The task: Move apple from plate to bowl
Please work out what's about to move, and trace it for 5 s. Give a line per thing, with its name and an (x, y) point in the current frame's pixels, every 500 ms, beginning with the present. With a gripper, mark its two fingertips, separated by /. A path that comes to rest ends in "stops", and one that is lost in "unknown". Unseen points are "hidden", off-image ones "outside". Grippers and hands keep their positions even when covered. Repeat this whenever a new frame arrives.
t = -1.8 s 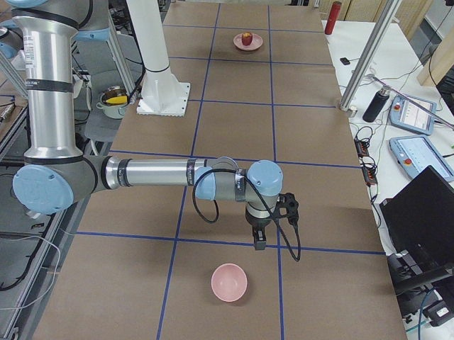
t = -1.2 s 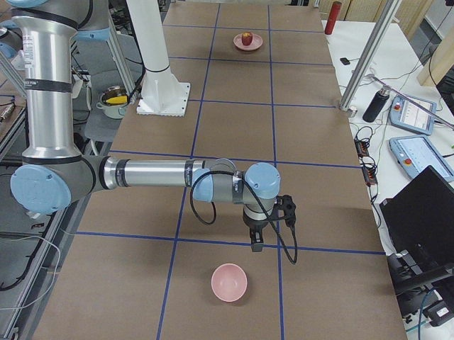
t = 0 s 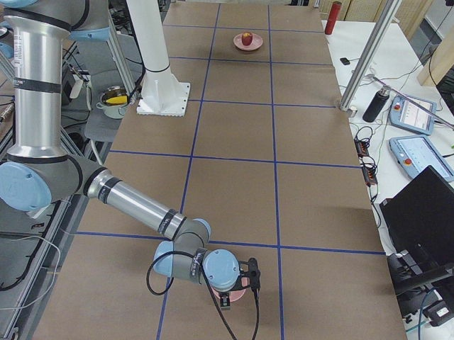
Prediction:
pink bowl: (229, 283) (229, 283) (229, 283) (229, 282) (228, 282) (234, 263) (253, 214) (273, 165) (278, 123) (265, 98) (257, 94)
robot's right gripper: (223, 272)/(225, 301) (225, 281)/(224, 310) (222, 286)/(220, 313) (223, 290)/(221, 309) (224, 299)/(223, 300) (230, 295)/(230, 296) (259, 256)/(259, 257) (279, 182)/(279, 183) (276, 128)/(275, 129) (256, 102)/(256, 102) (251, 101)/(250, 102)

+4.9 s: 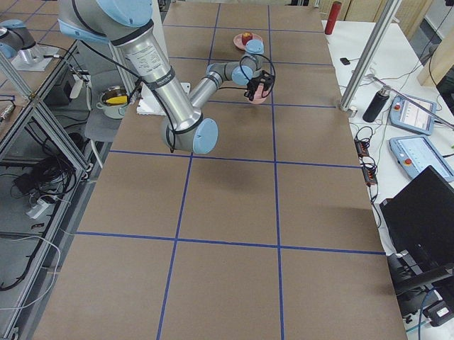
robot's left gripper: outside outside outside outside outside/(260, 2) (262, 11)/(259, 15) (258, 28)/(255, 33) (251, 36)/(248, 42) (248, 38)/(245, 45) (248, 39)/(245, 44) (250, 34)/(248, 40)
robot's right gripper: (251, 101)/(250, 102) (250, 100)/(249, 101) (257, 92)/(252, 100) (279, 89)/(276, 103) (297, 128)/(299, 146) (279, 186)/(287, 208) (260, 211)/(268, 234) (252, 221)/(258, 246) (251, 222)/(257, 247) stops

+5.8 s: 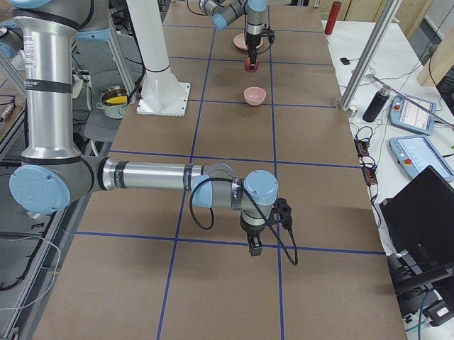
red and yellow apple: (251, 65) (253, 79) (254, 92) stops
robot's left gripper: (252, 70)/(253, 78) (255, 87)/(257, 94) (255, 93)/(256, 101) (255, 88)/(256, 96) (261, 64)/(260, 73) (274, 35)/(271, 42) (271, 11)/(267, 18) outside/(255, 2) outside stops

